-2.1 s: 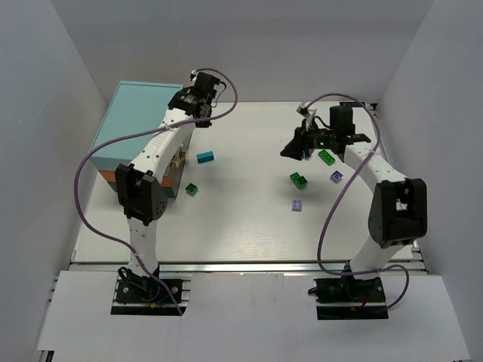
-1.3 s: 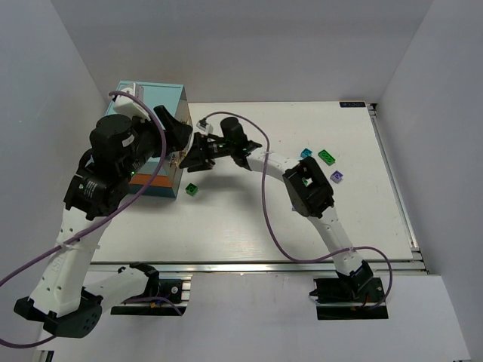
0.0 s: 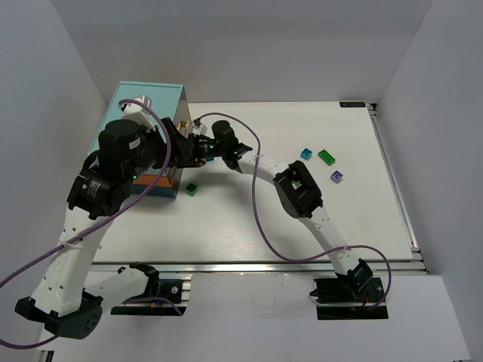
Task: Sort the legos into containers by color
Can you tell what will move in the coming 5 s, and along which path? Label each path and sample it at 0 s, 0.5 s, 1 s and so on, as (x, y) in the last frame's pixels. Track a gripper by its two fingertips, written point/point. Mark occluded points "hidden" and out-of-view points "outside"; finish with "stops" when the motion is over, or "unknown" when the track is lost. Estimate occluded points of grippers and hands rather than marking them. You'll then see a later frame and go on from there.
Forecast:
long green brick: (298, 181) hidden (298, 181) (298, 181) (298, 181) (298, 181) (295, 178) (284, 170) (274, 167) (270, 168) hidden
small green brick: (301, 182) hidden (301, 182) (301, 182) (301, 182) (301, 182) (298, 179) (289, 170) (280, 165) stops
clear drawer with brass knob: (171, 162) (182, 163) stops
robot's left gripper: (171, 147)/(192, 143) (173, 157)/(193, 153) (181, 156)/(199, 152) (218, 159)/(221, 159) (238, 176)/(250, 176) (240, 178)/(253, 178) (237, 181)/(250, 180) (248, 172)/(262, 170) (264, 164)/(276, 161) (269, 164)/(270, 164) (245, 157)/(247, 157)
robot's right gripper: (173, 165)/(176, 166) (193, 165)/(195, 167) (208, 165)/(215, 167) (277, 150)/(278, 146) (297, 172)/(308, 161) (299, 183)/(310, 173) (298, 183)/(303, 179) (286, 170)/(289, 164) (277, 171)/(277, 163) stops

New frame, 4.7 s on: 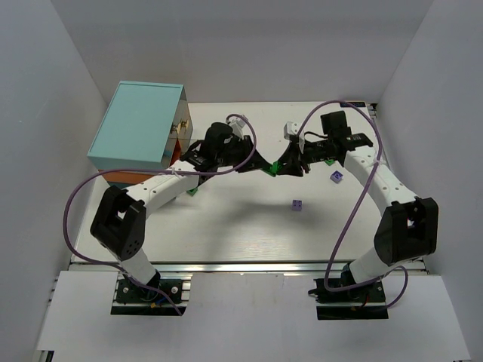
long green brick: (269, 170) hidden hidden (186, 174) (185, 176) hidden hidden (185, 176) stops
small green brick: (277, 167) (279, 165) (260, 162) (216, 140) hidden hidden hidden (173, 164) stops
robot's left gripper: (266, 165)/(268, 165) (221, 146)/(223, 146) (180, 149)/(182, 149) (166, 151)/(183, 149) (160, 164)/(174, 160) (187, 187)/(201, 184) (183, 204)/(196, 199) (155, 193)/(170, 184) (145, 195)/(161, 184) stops
robot's right gripper: (276, 172)/(276, 164) (277, 170)/(279, 163) (261, 168)/(263, 161) (209, 143)/(212, 138) (179, 149)/(182, 145) (179, 147)/(185, 141) (219, 138)/(221, 136) (219, 193)/(227, 179) (193, 196)/(202, 182) (186, 194)/(198, 182) (189, 188)/(199, 179)

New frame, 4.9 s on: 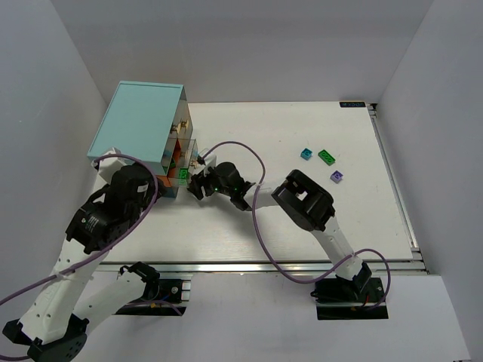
small green brick: (192, 187) (193, 187) hidden hidden hidden (208, 174) (199, 155) (183, 160) (183, 165) hidden hidden
robot's left gripper: (143, 193)/(161, 181) (143, 193)/(161, 180) (144, 191)/(162, 178) (142, 194)/(159, 180) (140, 195)/(157, 181) (140, 194)/(157, 180) (146, 187)/(162, 174) (147, 185)/(163, 172) (158, 180)/(169, 172) (184, 171)/(195, 166) (184, 168)/(196, 163)
robot's right gripper: (188, 188)/(199, 178) (195, 191)/(201, 185) (197, 201)/(208, 186) (186, 191)/(196, 177) (191, 189)/(195, 183) (213, 193)/(216, 186) (189, 148)/(191, 140) (179, 168)/(184, 155) (224, 133)/(224, 133) (305, 151)/(321, 147) (322, 160)/(337, 152)

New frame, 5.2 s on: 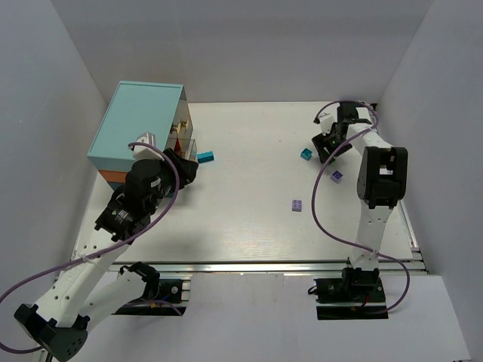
long green brick: hidden hidden hidden (181, 176) (181, 176) hidden hidden (172, 179) hidden hidden hidden
long green brick: (327, 158) (322, 154) (263, 135) (184, 139) (183, 163) hidden hidden hidden hidden hidden hidden
robot's left gripper: (184, 168)/(196, 163) (184, 169)/(196, 164) (172, 168)/(185, 162) (158, 174)/(170, 166) (161, 172)/(173, 165) (196, 166)/(196, 166) (207, 168)/(208, 168) (185, 164)/(199, 165) (185, 159)/(188, 159) (195, 150)/(200, 150) (175, 117)/(195, 115)
robot's right gripper: (322, 162)/(335, 154) (327, 161)/(332, 158) (262, 140)/(264, 134) (184, 145)/(186, 139) (172, 154)/(176, 143) (224, 115)/(224, 115) (279, 132)/(279, 132) (293, 131)/(293, 131) (294, 134)/(294, 134) (249, 136)/(253, 133) (198, 136)/(204, 136)

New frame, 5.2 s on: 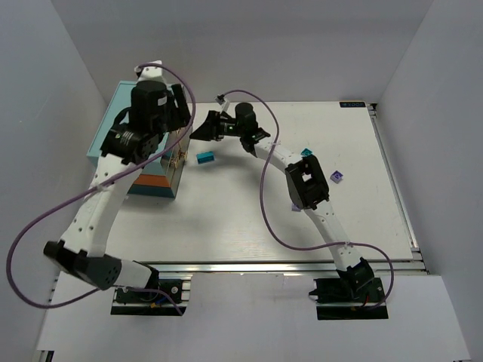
clear drawer with brass knob: (182, 126) (182, 126) (182, 126) (182, 126) (182, 126) (182, 126) (182, 126) (182, 126) (186, 126) (193, 126) (197, 126)
robot's left gripper: (165, 115)/(187, 111) (181, 122)/(181, 122) (195, 121)/(205, 121) (196, 122)/(209, 125) (185, 118)/(199, 123) (182, 119)/(196, 123) (184, 124)/(195, 128) (186, 125)/(191, 126) (198, 125)/(200, 126) (208, 126)/(210, 127) (211, 125)/(226, 128)
robot's right gripper: (191, 136)/(198, 136) (200, 141)/(200, 141) (257, 109)/(260, 109) (269, 133)/(273, 133) (279, 131)/(283, 131) (286, 129)/(289, 130) (288, 128)/(291, 129) (288, 132)/(291, 133) (288, 132)/(291, 133) (288, 132)/(291, 133) (283, 139)/(288, 136)

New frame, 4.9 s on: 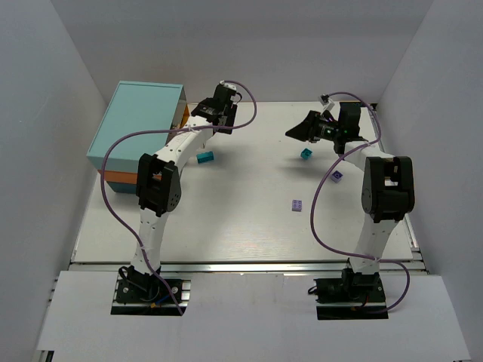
long teal brick: (205, 157) (205, 157) (205, 157) (205, 157) (204, 158) (207, 163) (217, 163) (212, 133) (199, 135) (194, 133) hidden
robot's left gripper: (210, 124)/(224, 128) (208, 116)/(225, 119) (213, 114)/(222, 114) (152, 122)/(171, 117) (137, 137)/(158, 128) (136, 139)/(158, 130) (142, 139)/(163, 131) (144, 140)/(164, 132) (151, 141)/(170, 133) (188, 137)/(191, 136) (230, 154)/(240, 152)
robot's right gripper: (286, 133)/(291, 133) (272, 143)/(274, 135) (251, 158)/(249, 141) (222, 160)/(221, 143) (210, 164)/(210, 149) (206, 158)/(206, 155) (225, 172)/(224, 169) (215, 134)/(215, 130) (197, 127)/(199, 120) (211, 111)/(212, 109) (292, 121)/(309, 113)

